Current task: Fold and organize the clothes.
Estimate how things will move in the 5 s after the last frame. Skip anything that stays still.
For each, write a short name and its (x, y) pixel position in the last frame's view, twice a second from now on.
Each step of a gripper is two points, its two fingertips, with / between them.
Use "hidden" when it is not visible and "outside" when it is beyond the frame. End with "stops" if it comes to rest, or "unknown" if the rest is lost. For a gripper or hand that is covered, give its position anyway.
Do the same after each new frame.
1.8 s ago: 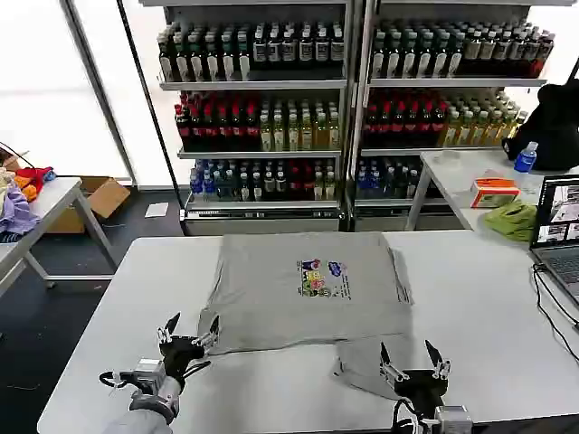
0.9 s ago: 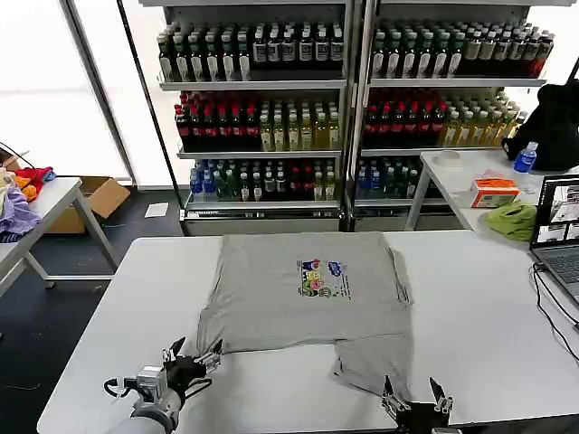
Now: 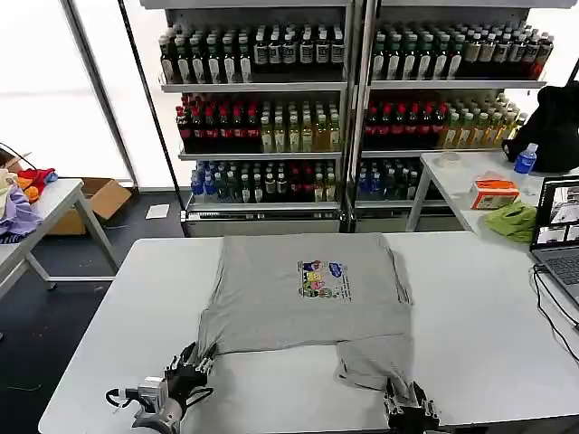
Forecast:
grey printed polo shirt: (312, 298) (312, 298) (310, 288) (308, 272) stops
robot's left gripper: (209, 354)/(209, 354) (215, 351)/(215, 351) (210, 314)/(210, 314) (218, 281)/(218, 281) (219, 274)/(229, 273) (209, 278)/(235, 276) (202, 273)/(229, 269) (200, 284)/(228, 281) (200, 293)/(228, 291) (215, 295)/(215, 295) (222, 304)/(222, 304)
robot's right gripper: (399, 388)/(399, 388) (397, 367)/(397, 367) (401, 309)/(401, 309) (397, 263)/(397, 263) (371, 248)/(400, 245) (366, 245)/(394, 245) (374, 246)/(404, 249) (390, 270)/(421, 273) (391, 283)/(421, 285) (396, 293)/(408, 294) (402, 303)/(402, 303)

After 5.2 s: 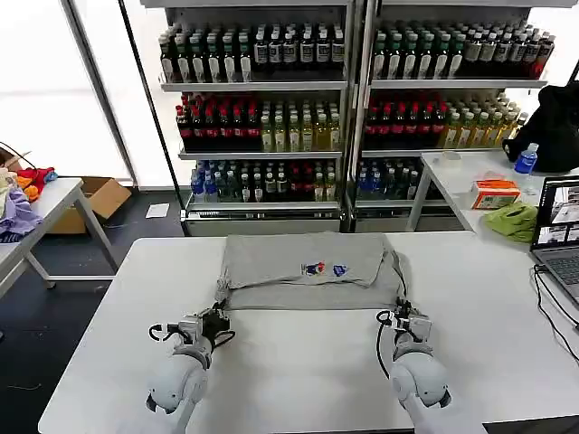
grey printed polo shirt: (311, 272) (311, 276) (307, 299) (306, 318) stops
robot's left gripper: (227, 307)/(227, 307) (225, 309)/(225, 309) (204, 332)/(204, 332) (181, 362)/(215, 362) (172, 344)/(208, 345) (181, 302)/(215, 306) (198, 275)/(227, 281) (210, 268)/(236, 273) (207, 262)/(232, 268) (204, 264)/(229, 269) (215, 271)/(215, 271)
robot's right gripper: (401, 305)/(401, 305) (399, 306)/(399, 306) (402, 337)/(402, 337) (394, 361)/(429, 361) (400, 345)/(437, 346) (384, 284)/(417, 280) (370, 249)/(398, 241) (363, 232)/(389, 226) (355, 236)/(380, 230) (351, 243)/(375, 238) (349, 251)/(369, 247)

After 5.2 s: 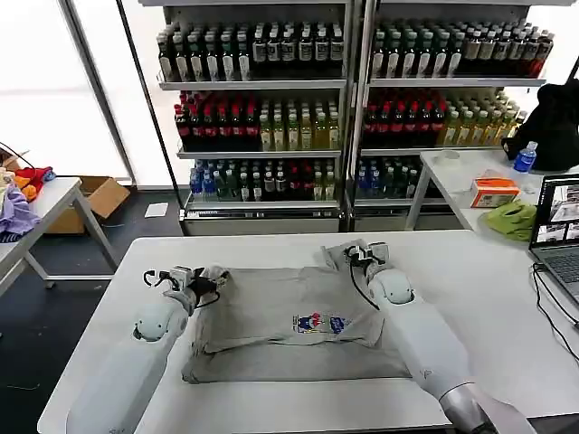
grey printed polo shirt: (307, 321) (306, 321) (304, 318) (303, 323) (303, 331) (303, 338) stops
robot's left gripper: (217, 274)/(217, 274) (225, 276)/(225, 276) (223, 262)/(223, 262) (220, 260)/(220, 260) (211, 279)/(212, 279) (211, 309)/(211, 309) (196, 314)/(226, 321) (189, 310)/(220, 315) (185, 321)/(216, 322) (208, 328)/(208, 328) (210, 332)/(210, 332)
robot's right gripper: (359, 252)/(359, 252) (359, 258)/(359, 258) (361, 248)/(361, 248) (362, 237)/(362, 237) (374, 271)/(374, 271) (390, 307)/(390, 307) (374, 323)/(405, 319) (386, 308)/(420, 304) (385, 292)/(420, 288) (379, 291)/(415, 286) (378, 287)/(415, 282)

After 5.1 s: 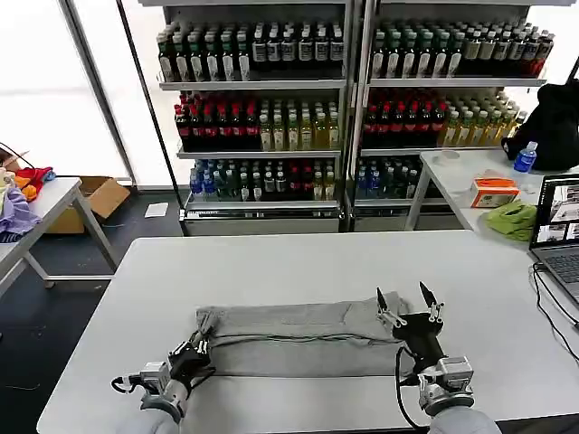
grey printed polo shirt: (303, 339) (242, 336) (151, 331) (177, 332) (203, 334) stops
robot's left gripper: (209, 330)/(209, 330) (150, 317)/(150, 317) (52, 291)/(52, 291) (137, 300)/(137, 300) (221, 309)/(221, 309) (236, 314)/(263, 322) (254, 317)/(283, 323) (194, 290)/(225, 290) (156, 309)/(188, 307) (151, 321)/(182, 319) (170, 329)/(170, 329)
robot's right gripper: (378, 286)/(414, 281) (369, 280)/(404, 274) (367, 274)/(402, 268) (377, 280)/(413, 276) (387, 293)/(424, 291) (389, 301)/(426, 299) (383, 299)/(420, 296) (364, 294)/(400, 289) stops

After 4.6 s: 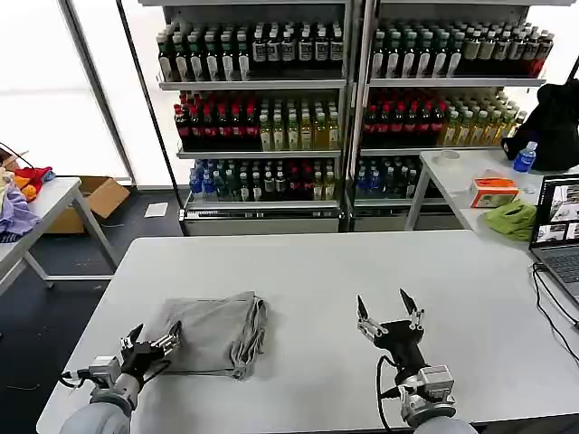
grey printed polo shirt: (204, 335) (205, 335) (202, 337) (155, 329) (115, 317) (143, 317) (205, 324) (237, 327) (246, 328) stops
robot's left gripper: (149, 323)/(180, 321) (171, 329)/(171, 329) (174, 331)/(174, 331) (139, 320)/(139, 320) (71, 284)/(71, 284) (153, 288)/(153, 288) (244, 306)/(246, 306) (274, 299)/(303, 302) (244, 283)/(273, 284) (187, 282)/(218, 280) (162, 288)/(195, 285)
robot's right gripper: (359, 295)/(395, 288) (360, 294)/(395, 288) (358, 291)/(393, 285) (357, 287)/(392, 281) (361, 285)/(396, 279) (371, 290)/(408, 287) (373, 301)/(410, 298) (366, 309)/(401, 305) (336, 303)/(367, 303) (288, 305)/(316, 304) (286, 315)/(292, 315)

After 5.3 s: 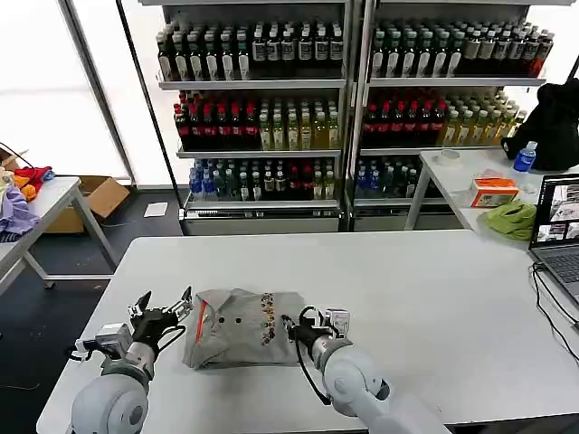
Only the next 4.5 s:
grey printed polo shirt: (246, 328) (263, 325) (322, 312) (330, 311) stops
robot's left gripper: (158, 291)/(191, 287) (152, 293)/(185, 287) (147, 292)/(181, 286) (151, 296)/(185, 289) (155, 300)/(189, 294) (156, 302)/(190, 296) (150, 292)/(186, 286) (149, 288)/(185, 282) (144, 284)/(181, 279) (144, 284)/(181, 279)
robot's right gripper: (289, 317)/(289, 317) (306, 309)/(306, 309) (344, 301)/(372, 298) (361, 288)/(390, 280) (344, 310)/(373, 301) (345, 323)/(374, 318) (365, 297)/(396, 294) (419, 262)/(456, 260) (430, 257)/(468, 254) (431, 257)/(469, 254)

